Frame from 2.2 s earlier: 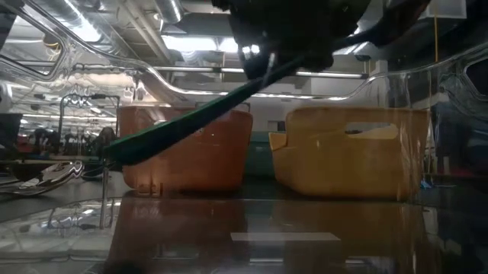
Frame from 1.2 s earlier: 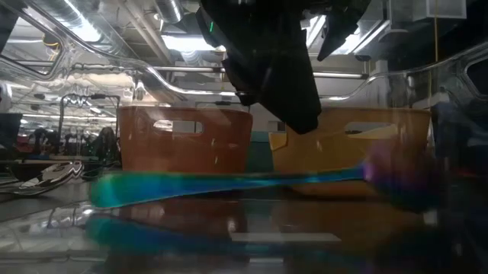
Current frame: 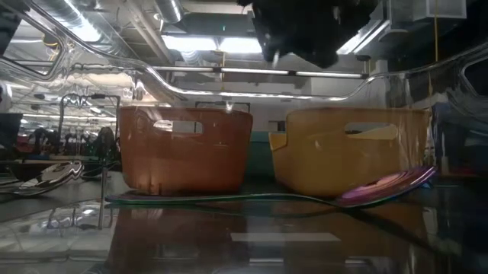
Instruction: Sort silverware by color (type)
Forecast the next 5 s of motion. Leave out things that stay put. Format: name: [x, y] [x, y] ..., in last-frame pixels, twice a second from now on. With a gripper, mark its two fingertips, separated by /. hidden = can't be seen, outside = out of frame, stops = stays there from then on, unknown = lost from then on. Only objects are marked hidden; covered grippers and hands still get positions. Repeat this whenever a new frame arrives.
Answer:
iridescent spoon: [76, 171] [76, 171] [76, 171] [76, 171] [76, 171] [76, 171] [76, 171] [77, 164] [113, 115] [169, 55] [225, 4]
robot's left gripper: [329, 60]/[330, 47] [237, 52]/[234, 47] [163, 56]/[160, 54] [93, 130]/[90, 130] [60, 167]/[57, 167] [61, 169]/[58, 170] [50, 179]/[46, 181] [48, 180]/[47, 180] [105, 138]/[105, 138] [197, 30]/[197, 30] outside
robot's right gripper: [331, 48]/[330, 50] [336, 38]/[335, 41] [336, 37]/[335, 40] [335, 37]/[334, 40] [335, 37]/[334, 40] [335, 37]/[334, 40] [335, 37]/[334, 40] [335, 37]/[334, 40] [335, 38]/[334, 40] [330, 35]/[329, 38] [330, 35]/[329, 38]

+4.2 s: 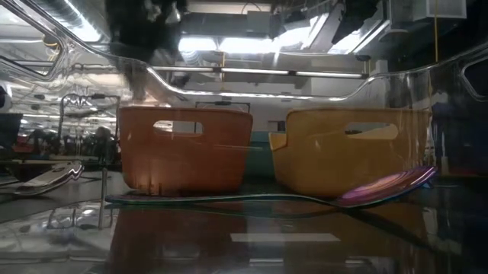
iridescent spoon: [136, 85] [191, 34] [223, 10] [221, 55] [232, 143] [257, 199] [271, 207] stops
robot's left gripper: [144, 98]/[144, 98] outside outside [263, 66]/[263, 65] [277, 117]/[278, 113] [282, 125]/[286, 115] [273, 89]/[274, 77] [240, 16]/[237, 5] outside [165, 4]/[161, 1] [151, 43]/[148, 40]
robot's right gripper: [335, 37]/[333, 40] [330, 35]/[329, 38] [330, 35]/[329, 38] [331, 36]/[330, 38] [331, 35]/[329, 38] [331, 35]/[329, 38] [331, 35]/[330, 38] [345, 43]/[345, 47] [354, 68]/[355, 71] [362, 113]/[365, 114] [373, 148]/[378, 148]

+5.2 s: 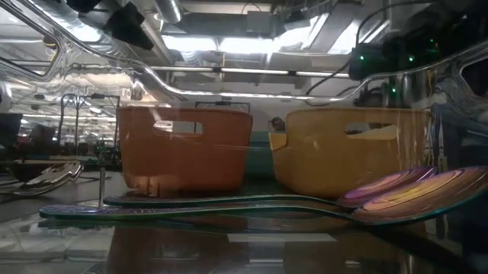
iridescent spoon: hidden hidden hidden hidden hidden hidden [358, 50] [349, 17] [343, 5] [343, 7] [337, 49]
robot's left gripper: [153, 48]/[150, 46] [162, 52]/[160, 50] stops
robot's right gripper: [375, 158]/[380, 158] [380, 171]/[385, 172] [388, 180]/[394, 181] [390, 180]/[391, 180] [386, 171]/[386, 171] [377, 133]/[377, 133] [343, 68]/[343, 68] [317, 6]/[317, 6] outside outside [293, 29]/[292, 30]

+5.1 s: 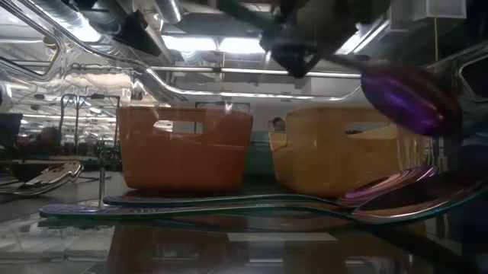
iridescent spoon: [273, 194] [273, 194] [269, 195] [257, 195] [250, 195] stops
iridescent spoon: [335, 59] [311, 74] [307, 139] [281, 183] [265, 183] stops
robot's left gripper: [160, 54]/[158, 52] [160, 54]/[158, 52] [160, 54]/[158, 52] [160, 54]/[158, 52] [160, 54]/[158, 52] [160, 54]/[158, 52] [133, 79]/[131, 75] [88, 101]/[94, 92] [49, 126]/[60, 122] [20, 155]/[33, 155] [13, 179]/[25, 183]
robot's right gripper: [293, 48]/[292, 50] [291, 70]/[288, 73] [290, 70]/[287, 73] [298, 63]/[276, 86] [306, 53]/[281, 76] [331, 15]/[305, 39] [343, 27]/[320, 36] [394, 39]/[370, 44] [426, 43]/[402, 49] [446, 71]/[422, 73] [445, 76]/[422, 79]

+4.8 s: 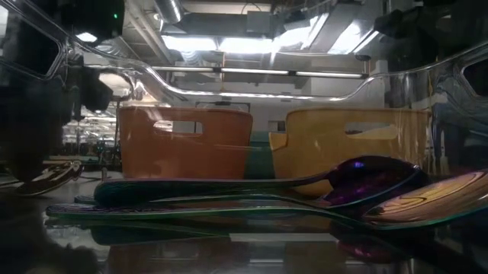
silver fork: [42, 174] [42, 174] [42, 174] [44, 174] [45, 174] [49, 168] [59, 152] [80, 119] hidden hidden hidden
robot's left gripper: [15, 173]/[28, 176] [14, 181]/[27, 185] [14, 188]/[23, 190] [19, 189]/[23, 190] [23, 180]/[24, 181] [25, 180]/[25, 180] [42, 158]/[43, 158] [84, 106]/[84, 106] [162, 76]/[163, 76] [207, 88]/[207, 88] [208, 129]/[208, 129]
robot's right gripper: [448, 77]/[424, 79] [445, 76]/[422, 79] [446, 76]/[422, 79] [450, 68]/[427, 72] [455, 98]/[432, 99] [449, 98]/[427, 99] [445, 95]/[423, 97] stops

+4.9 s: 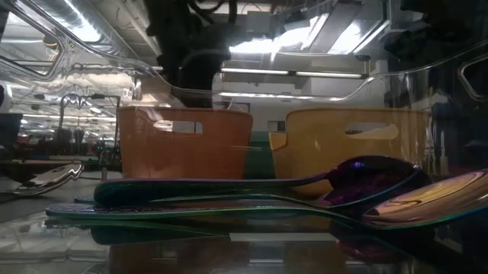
robot's left gripper: [209, 123]/[209, 123] [203, 156]/[203, 156] [204, 160]/[205, 160] [202, 160]/[207, 160] [202, 160]/[208, 159] [204, 159]/[210, 159] [207, 151]/[213, 150] [213, 99]/[219, 96] [170, 62]/[174, 57] [114, 90]/[117, 88] [95, 154]/[99, 152]

